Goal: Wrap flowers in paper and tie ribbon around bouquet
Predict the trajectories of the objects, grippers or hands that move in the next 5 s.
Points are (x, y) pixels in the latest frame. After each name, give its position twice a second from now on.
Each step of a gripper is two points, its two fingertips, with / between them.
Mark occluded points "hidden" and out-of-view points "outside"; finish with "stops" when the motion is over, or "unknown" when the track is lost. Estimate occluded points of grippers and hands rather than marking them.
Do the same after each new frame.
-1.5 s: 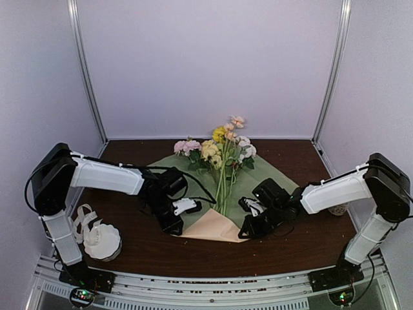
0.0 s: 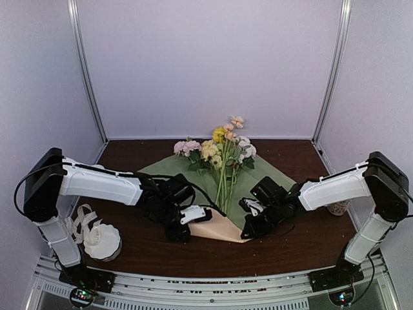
robot's left gripper: (186, 233)/(188, 241) (187, 234)/(189, 240) (196, 229)/(197, 235) (193, 232)/(194, 237) (194, 232)/(195, 236) (194, 233)/(196, 237) (196, 234)/(198, 238) (196, 234)/(198, 237) (196, 233)/(198, 238) (193, 231)/(194, 235) (198, 235)/(198, 239)
robot's right gripper: (242, 237)/(242, 237) (242, 237)/(242, 237) (242, 237)/(242, 237) (247, 237)/(249, 237) (235, 231)/(236, 230) (235, 239)/(236, 239) (256, 242)/(256, 242) (241, 227)/(242, 227) (239, 241)/(239, 241) stops

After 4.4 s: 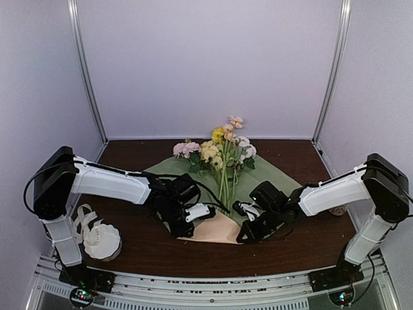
robot's left gripper: (190, 232)/(192, 236) (199, 234)/(199, 239) (190, 238)/(191, 240) (174, 243)/(175, 246) (183, 234)/(188, 240) (196, 235)/(199, 241) (193, 236)/(196, 238) (195, 237)/(198, 239) stops
robot's right gripper: (238, 241)/(238, 241) (236, 241)/(236, 241) (237, 242)/(237, 242) (237, 242)/(237, 242) (237, 242)/(237, 242) (238, 242)/(238, 242) (240, 242)/(241, 242) (220, 239)/(220, 239) (229, 243)/(230, 243) (249, 240)/(249, 240) (253, 228)/(253, 228)

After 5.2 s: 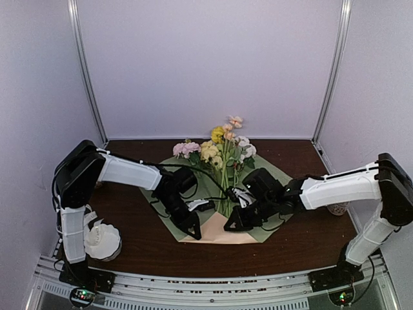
green and peach wrapping paper: (219, 191) (219, 191) (219, 191) (219, 191) (219, 191) (221, 191) (223, 191) (227, 191) (235, 191) (242, 191) (246, 191)
bunch of flowers: (219, 159) (219, 159) (219, 159) (219, 159) (219, 159) (219, 159) (219, 159) (220, 159) (223, 159) (226, 159) (227, 159)
robot's left gripper: (197, 238)/(200, 239) (195, 236)/(199, 240) (178, 203)/(188, 211) (144, 199)/(168, 200) (135, 184)/(156, 180) (149, 187)/(165, 180) (157, 191)/(162, 189) (166, 185)/(166, 185) (200, 162)/(201, 162) (220, 164)/(221, 164) (227, 167)/(227, 167)
robot's right gripper: (226, 228)/(226, 228) (227, 241)/(227, 241) (226, 241)/(226, 241) (226, 241)/(226, 241) stops

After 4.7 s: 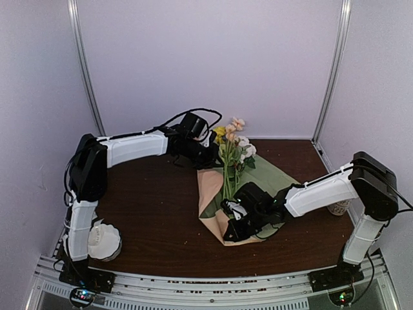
robot's left gripper: (223, 166)/(224, 166) (229, 171)/(229, 171) (232, 171)/(232, 170) (233, 170)/(233, 170) (232, 171)/(232, 171) (232, 171)/(232, 171) (227, 174)/(237, 171) (223, 158)/(236, 163) (233, 205)/(238, 214) (231, 212)/(235, 223) (234, 211)/(239, 226)
robot's right gripper: (225, 238)/(225, 238) (226, 237)/(226, 237) (231, 230)/(231, 230) (247, 211)/(253, 211) (231, 181)/(243, 183) (232, 193)/(236, 194) (239, 192)/(239, 192) (242, 195)/(242, 195) (240, 190)/(240, 190) (241, 190)/(241, 190) (245, 192)/(245, 192)

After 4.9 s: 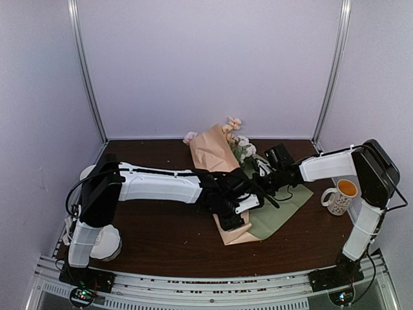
robot's left gripper: (234, 212)/(239, 226) (226, 190)/(233, 201) (208, 138)/(221, 146) (215, 147)/(229, 155) (223, 154)/(236, 163) (231, 162)/(238, 173) (249, 223)/(249, 235) (248, 227)/(247, 241) stops
robot's right gripper: (245, 192)/(245, 192) (246, 193)/(246, 193) (247, 194)/(247, 194) (247, 196)/(247, 196) (249, 203)/(249, 203) (252, 199)/(252, 199) (251, 199)/(251, 199) (249, 196)/(251, 197) (236, 163)/(240, 165) (233, 146)/(233, 146) (245, 154)/(245, 154)

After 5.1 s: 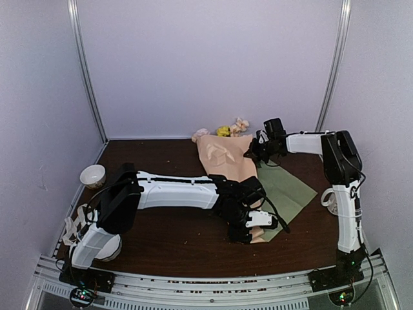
robot's left gripper: (249, 229)/(248, 244) (248, 229)/(247, 242) (248, 229)/(247, 243) (248, 230)/(247, 243) (248, 229)/(247, 243) (249, 229)/(248, 246) (253, 208)/(254, 222) (249, 228)/(250, 242) stops
robot's right gripper: (246, 155)/(246, 155) (245, 157)/(248, 160) (248, 171)/(254, 176) (250, 187)/(255, 191) (246, 191)/(246, 191) (250, 190)/(250, 190) (250, 190)/(250, 190) (256, 189)/(259, 191) (296, 159)/(321, 159) (297, 187)/(309, 191) (291, 200)/(307, 210)

